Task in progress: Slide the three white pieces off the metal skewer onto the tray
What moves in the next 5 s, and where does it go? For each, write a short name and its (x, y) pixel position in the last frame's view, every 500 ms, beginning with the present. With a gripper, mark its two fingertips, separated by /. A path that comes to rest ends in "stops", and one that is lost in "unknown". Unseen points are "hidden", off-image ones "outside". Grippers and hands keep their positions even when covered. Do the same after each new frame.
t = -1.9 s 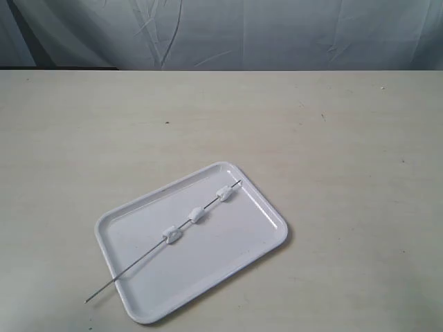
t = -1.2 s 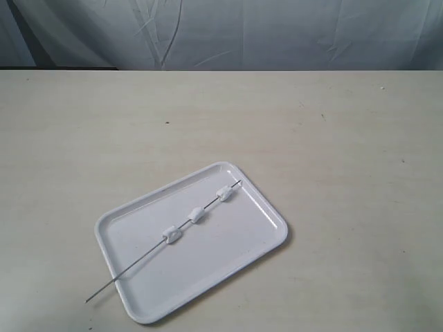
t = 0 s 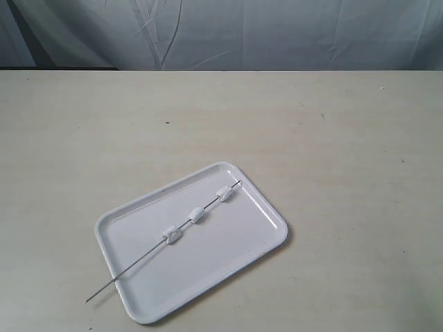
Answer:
metal skewer: (163, 241) (163, 241) (163, 241) (163, 241) (163, 241) (163, 241) (163, 241) (163, 241) (168, 234) (178, 215) (186, 200)
white piece: (224, 193) (224, 193) (224, 193) (224, 193) (224, 193) (224, 193) (224, 193) (224, 193) (231, 185) (249, 164) (264, 147)
white piece: (197, 214) (197, 214) (197, 214) (197, 214) (197, 214) (197, 214) (197, 214) (197, 214) (202, 207) (215, 188) (225, 173)
white piece: (172, 234) (172, 234) (172, 234) (172, 234) (172, 234) (172, 234) (172, 234) (172, 234) (176, 227) (186, 209) (194, 195)
robot's left gripper: outside outside (89, 224)/(90, 224) (116, 248)/(116, 248) (139, 247)/(139, 247) (144, 245)/(152, 254) (140, 249)/(150, 262) (137, 261)/(147, 275) (142, 267)/(143, 268) (159, 242)/(160, 243) (156, 228)/(157, 229)

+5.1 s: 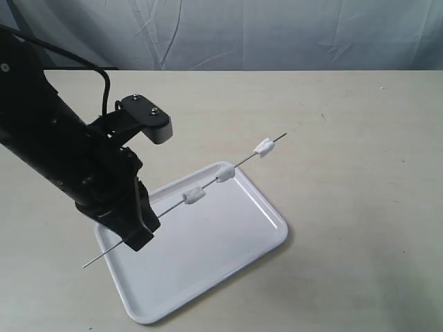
metal skewer: (185, 201) (175, 216) (162, 234) (163, 231) (157, 248) (151, 264) (145, 275) (138, 261) (135, 258) (133, 262) (133, 267)
white piece: (264, 147) (255, 163) (240, 179) (236, 172) (219, 187) (202, 201) (187, 207) (180, 177) (177, 167) hidden hidden
white piece: (225, 174) (217, 188) (205, 205) (204, 199) (190, 216) (177, 232) (165, 242) (156, 225) (152, 221) (151, 226) (152, 232)
white piece: (194, 195) (186, 209) (175, 226) (176, 222) (165, 241) (155, 261) (145, 274) (138, 262) (134, 260) (132, 264) (132, 269)
robot's left gripper: (154, 229)/(155, 230) (151, 244)/(152, 245) (130, 263)/(131, 264) (140, 258)/(141, 259) (137, 270)/(138, 271) (143, 288)/(144, 288) (121, 325)/(122, 325) (118, 318)/(119, 319) (113, 321)/(114, 322) (109, 324)/(110, 325) (108, 330)/(109, 331)
robot's right gripper: outside outside outside (403, 202)/(403, 202) (287, 186)/(287, 186) (224, 200)/(224, 200) (185, 205)/(205, 215) (178, 186)/(198, 199) (176, 193)/(197, 202) (169, 208)/(197, 222) (165, 176)/(193, 193)

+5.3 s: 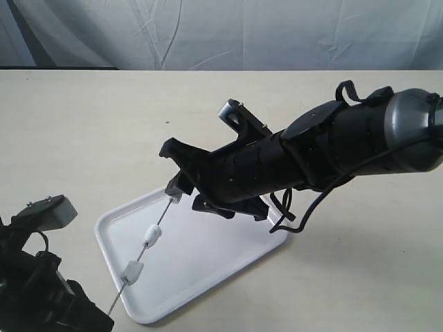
metal skewer: (133, 270) (134, 274) (134, 273) (135, 279) (136, 290) (129, 282) (131, 270) (134, 267) (136, 267) (138, 274) (140, 295)
white piece: (152, 235) (156, 240) (156, 239) (157, 244) (160, 254) (149, 249) (149, 237) hidden hidden hidden hidden
white piece: (132, 272) (134, 275) (134, 275) (135, 280) (136, 290) (128, 283) (130, 270) (134, 267) (136, 266) (139, 272) (142, 292)
robot's left gripper: (109, 331)/outside outside outside outside outside outside (110, 322)/(111, 323) (113, 319)/(114, 320) (116, 320)/(117, 321) (117, 322)/(118, 323) outside
robot's right gripper: (166, 188)/(193, 205) (167, 203)/(181, 212) (165, 205)/(178, 213) (174, 197)/(186, 204) (199, 177)/(211, 182) (177, 193)/(201, 202) (157, 217)/(178, 227) (139, 231)/(164, 242) (138, 235)/(161, 243) (149, 232)/(160, 236) (192, 198)/(205, 203)

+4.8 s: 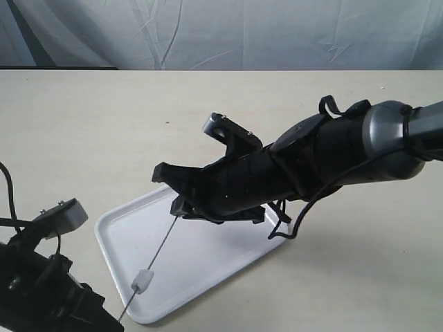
metal skewer: (141, 284) (139, 311) (136, 278) (139, 265) (140, 256) (139, 256) (138, 257) (141, 273) (141, 266) (139, 257) (143, 282)
white piece: (143, 281) (141, 308) (138, 276) (141, 263) (143, 252) hidden hidden (150, 249) (150, 241) hidden hidden
robot's left gripper: outside outside outside (123, 312)/(124, 312) (129, 295)/(130, 295) (129, 292)/(130, 292) (130, 292)/(131, 292) (127, 331)/(128, 331) (134, 316)/(135, 315) (137, 307)/(138, 307) outside
robot's right gripper: (175, 207)/(184, 211) (199, 187)/(222, 194) (160, 223)/(185, 232) (129, 246)/(157, 254) (122, 250)/(151, 259) (126, 251)/(148, 257) (132, 248)/(147, 253) (148, 231)/(162, 235) (136, 231)/(168, 239) (132, 234)/(150, 238) (146, 220)/(163, 224)

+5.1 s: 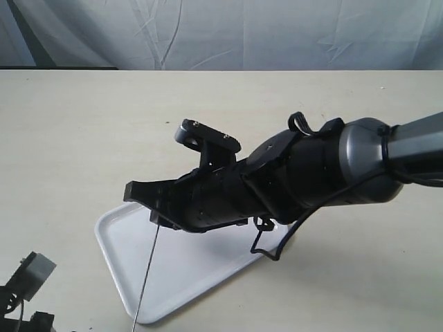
metal skewer: (144, 286) (150, 311) (145, 284) (140, 257) (153, 254) (171, 256) (186, 258) (188, 260) (191, 262) stops
white piece: hidden hidden hidden (196, 185) (198, 185) (200, 185) (202, 185) (206, 185) (210, 186) stops
robot's left gripper: outside outside outside (136, 301)/(137, 301) (139, 294)/(140, 293) (150, 290)/(151, 289) (147, 285)/(160, 281) (149, 232)/(149, 232) (92, 166)/(92, 166) (8, 120)/(8, 120) outside
robot's right gripper: (152, 214)/(168, 218) (168, 197)/(184, 199) (161, 170)/(187, 174) (104, 128)/(139, 131) (78, 57)/(129, 69) (77, 30)/(137, 54) (80, 45)/(139, 63) (252, 113)/(255, 111) (390, 130)/(390, 130) outside outside

